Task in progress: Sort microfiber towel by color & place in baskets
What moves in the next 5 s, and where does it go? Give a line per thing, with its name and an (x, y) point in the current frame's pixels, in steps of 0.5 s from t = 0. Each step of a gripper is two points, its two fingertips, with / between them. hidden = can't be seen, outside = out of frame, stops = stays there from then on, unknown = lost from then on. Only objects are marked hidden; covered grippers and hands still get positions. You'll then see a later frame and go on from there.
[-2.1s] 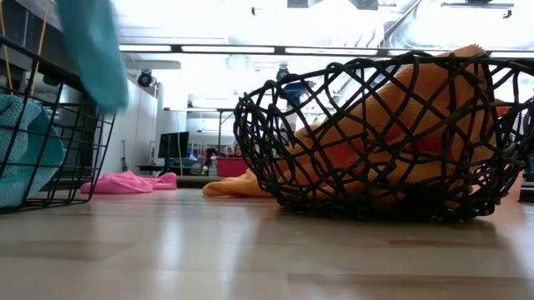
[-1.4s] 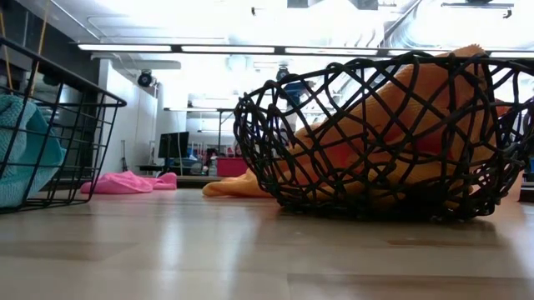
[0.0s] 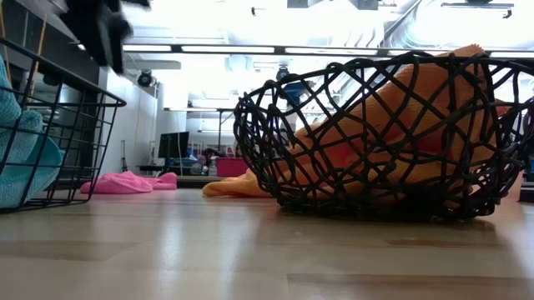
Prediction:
pink microfiber towel: (128, 183) (128, 183) (133, 181) (151, 170) (226, 119) (319, 55) hidden hidden hidden hidden hidden
robot's left gripper: (120, 75)/(107, 68) (125, 141)/(148, 141) (117, 187)/(140, 193) (151, 167)/(151, 167) (217, 55)/(217, 55) outside (393, 38)/(393, 38) (406, 113)/(411, 109) (398, 94)/(411, 81) (337, 22)/(339, 0) outside
robot's right gripper: outside/(332, 15) (348, 53)/(353, 59) (345, 52)/(349, 60) (369, 14)/(371, 33) (394, 20)/(406, 33) outside outside outside (398, 12)/(411, 22) (470, 72)/(491, 84) outside

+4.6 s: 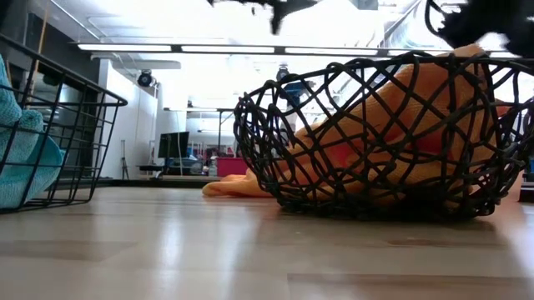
robot's left gripper: (318, 5)/outside outside outside outside outside outside outside outside outside (249, 54)/(255, 41) (268, 160)/(276, 158)
robot's right gripper: (516, 64)/outside outside outside outside (510, 35)/(510, 35) (450, 111)/(450, 111) (424, 123)/(424, 123) (424, 177)/(427, 177) (402, 129)/(425, 135) (373, 79)/(392, 100) (370, 73)/(391, 96)

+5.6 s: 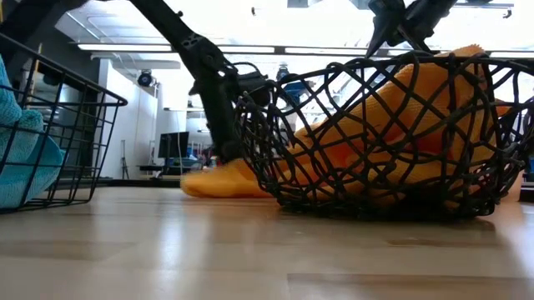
orange microfiber towel: (234, 181) (238, 80) (295, 92) (347, 110) (344, 114) stops
robot's left gripper: (242, 193)/(242, 193) (247, 42)/(247, 42) outside (363, 91)/(364, 89) (324, 89)/(326, 68) (252, 34)/(253, 8) (181, 44)/(180, 23) (154, 56)/(154, 55) (151, 48)/(151, 48) stops
robot's right gripper: (368, 73)/(391, 96) (377, 47)/(395, 75) (391, 33)/(408, 60) (389, 35)/(406, 62) (388, 36)/(406, 63) (389, 34)/(406, 62) (379, 37)/(389, 57) (429, 44)/(429, 44) (430, 43)/(430, 43) (435, 11)/(435, 11) (429, 59)/(429, 59)

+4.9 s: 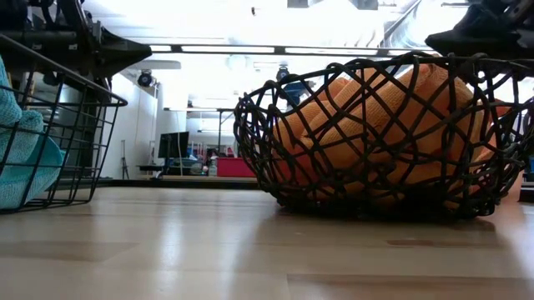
robot's right gripper: (428, 59)/(428, 59) (426, 75)/(426, 75) (427, 131)/(427, 131) stops

